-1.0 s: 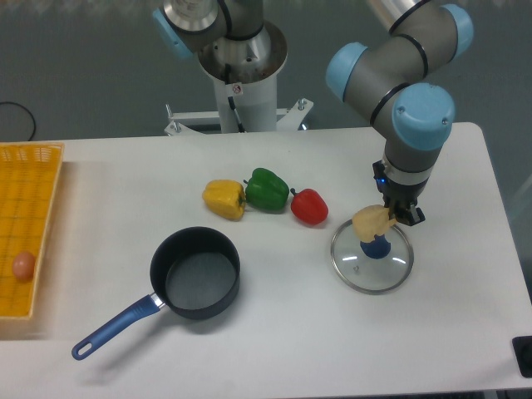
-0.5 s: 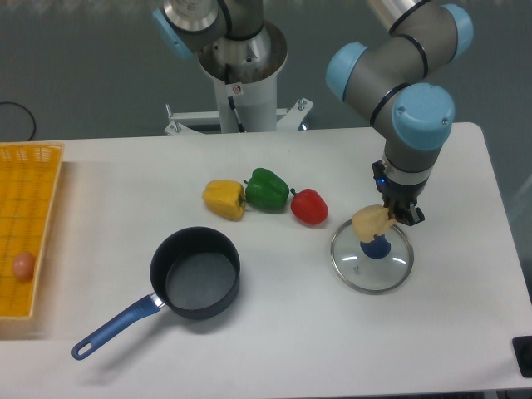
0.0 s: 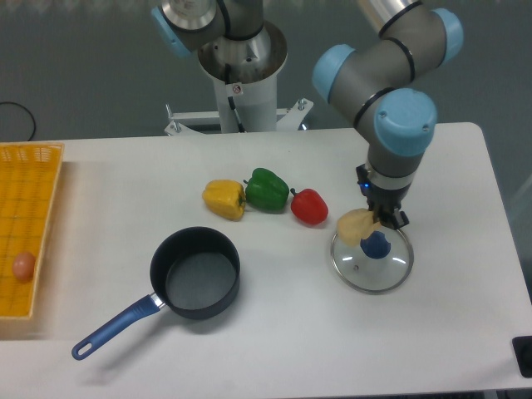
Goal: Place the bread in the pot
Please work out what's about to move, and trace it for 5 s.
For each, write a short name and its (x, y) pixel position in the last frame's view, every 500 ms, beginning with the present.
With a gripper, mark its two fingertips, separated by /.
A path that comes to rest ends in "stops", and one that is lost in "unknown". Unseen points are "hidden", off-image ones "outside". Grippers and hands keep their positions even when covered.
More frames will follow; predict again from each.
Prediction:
bread piece: (356, 226) (302, 236) (252, 247) (206, 257) (191, 265) (188, 270) (183, 266) (181, 261) (184, 263) (186, 264) (188, 266)
gripper: (379, 220)/(373, 211) (327, 226)/(320, 218) (267, 235)/(261, 226) (223, 242)/(216, 234) (212, 255)/(205, 247) (207, 259)/(200, 251) (214, 270)/(192, 245) (223, 271)/(194, 240) (226, 271)/(197, 240) stops

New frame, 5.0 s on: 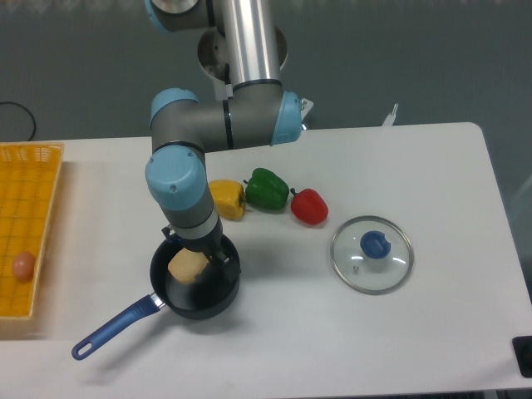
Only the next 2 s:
bread piece: (188, 266) (205, 265) (199, 268) stops
gripper: (228, 273)/(199, 243) (231, 273)/(202, 243) (232, 281)/(203, 251) (272, 279)/(245, 245) (336, 264)/(308, 228)

